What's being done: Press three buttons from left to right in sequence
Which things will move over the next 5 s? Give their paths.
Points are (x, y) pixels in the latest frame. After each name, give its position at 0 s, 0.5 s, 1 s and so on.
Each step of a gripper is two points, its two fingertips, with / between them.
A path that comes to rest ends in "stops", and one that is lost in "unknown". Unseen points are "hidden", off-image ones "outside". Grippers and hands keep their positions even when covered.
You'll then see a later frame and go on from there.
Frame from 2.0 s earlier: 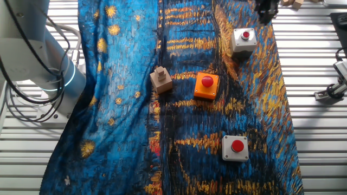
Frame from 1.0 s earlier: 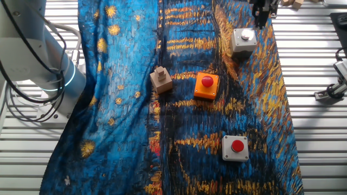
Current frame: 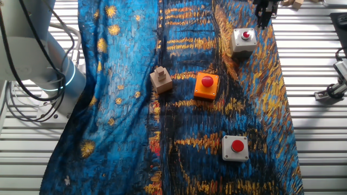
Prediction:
gripper: (253, 7)/(256, 30) (248, 12)/(250, 35) (249, 12)/(251, 35) (249, 12)/(252, 35) (246, 13)/(249, 37) (247, 13)/(249, 36) (247, 13)/(249, 36) (246, 13)/(250, 36) stops

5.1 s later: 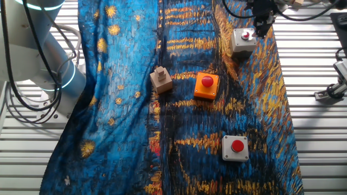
gripper: (245, 13)/(252, 37) (244, 13)/(250, 37) (245, 13)/(250, 37) (246, 13)/(251, 37) (245, 10)/(249, 35) (244, 10)/(248, 34) (239, 12)/(243, 36) (238, 7)/(242, 31) (237, 8)/(243, 30) stops

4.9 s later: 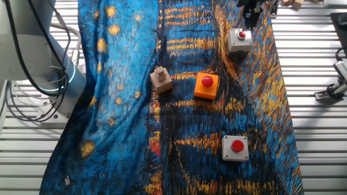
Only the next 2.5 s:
gripper: (238, 9)/(243, 31) (238, 12)/(244, 34) (237, 12)/(243, 35) (237, 17)/(243, 39) (235, 13)/(241, 34) (234, 8)/(240, 29)

